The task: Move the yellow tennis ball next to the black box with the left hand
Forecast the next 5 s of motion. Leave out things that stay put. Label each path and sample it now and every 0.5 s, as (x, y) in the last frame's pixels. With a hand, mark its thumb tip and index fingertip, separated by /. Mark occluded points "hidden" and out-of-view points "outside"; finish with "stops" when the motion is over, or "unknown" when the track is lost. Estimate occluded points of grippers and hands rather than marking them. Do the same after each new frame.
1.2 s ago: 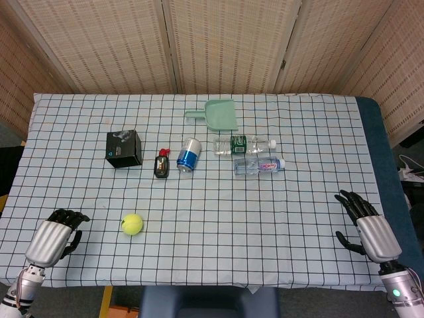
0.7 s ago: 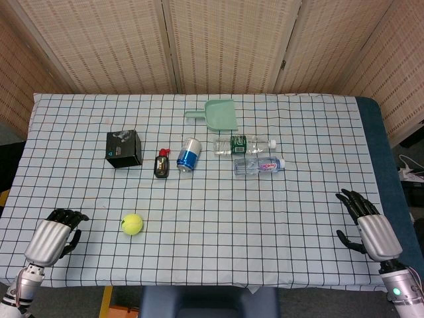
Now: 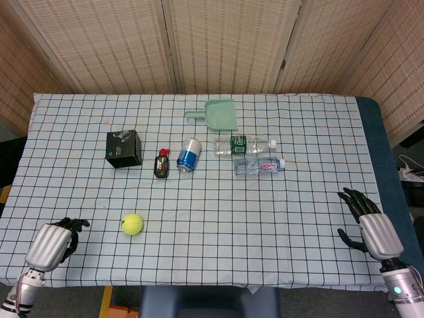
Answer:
yellow tennis ball: (132, 224) (132, 224) (132, 224) (132, 224) (132, 222) (132, 218) (134, 209) (134, 203) (131, 199) (129, 195) (130, 188)
left hand: (76, 233)/(89, 225) (94, 245)/(108, 245) (118, 245)/(133, 243) (119, 241)/(133, 242) (121, 237)/(135, 237) (123, 235)/(136, 235) (128, 228)/(140, 229) (134, 220)/(145, 222) (136, 216)/(145, 217) (134, 212)/(144, 208) (135, 205)/(143, 201)

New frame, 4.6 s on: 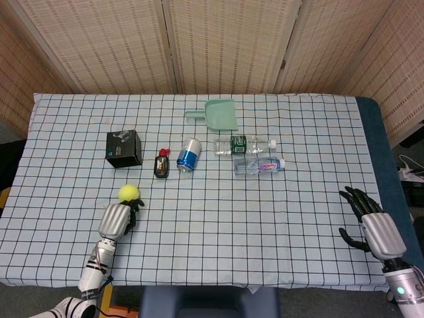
yellow tennis ball: (129, 194) (130, 186) (131, 183) (131, 176) (128, 172) (126, 168) (124, 164) (122, 160) stops
left hand: (134, 211)/(144, 205) (135, 203)/(142, 199) (137, 198)/(146, 194) (137, 194)/(144, 188) (138, 192)/(146, 182) (140, 189)/(147, 175) (143, 188)/(150, 169) (146, 187)/(153, 163) (144, 187)/(151, 161) (141, 182)/(148, 157) (141, 182)/(148, 159)

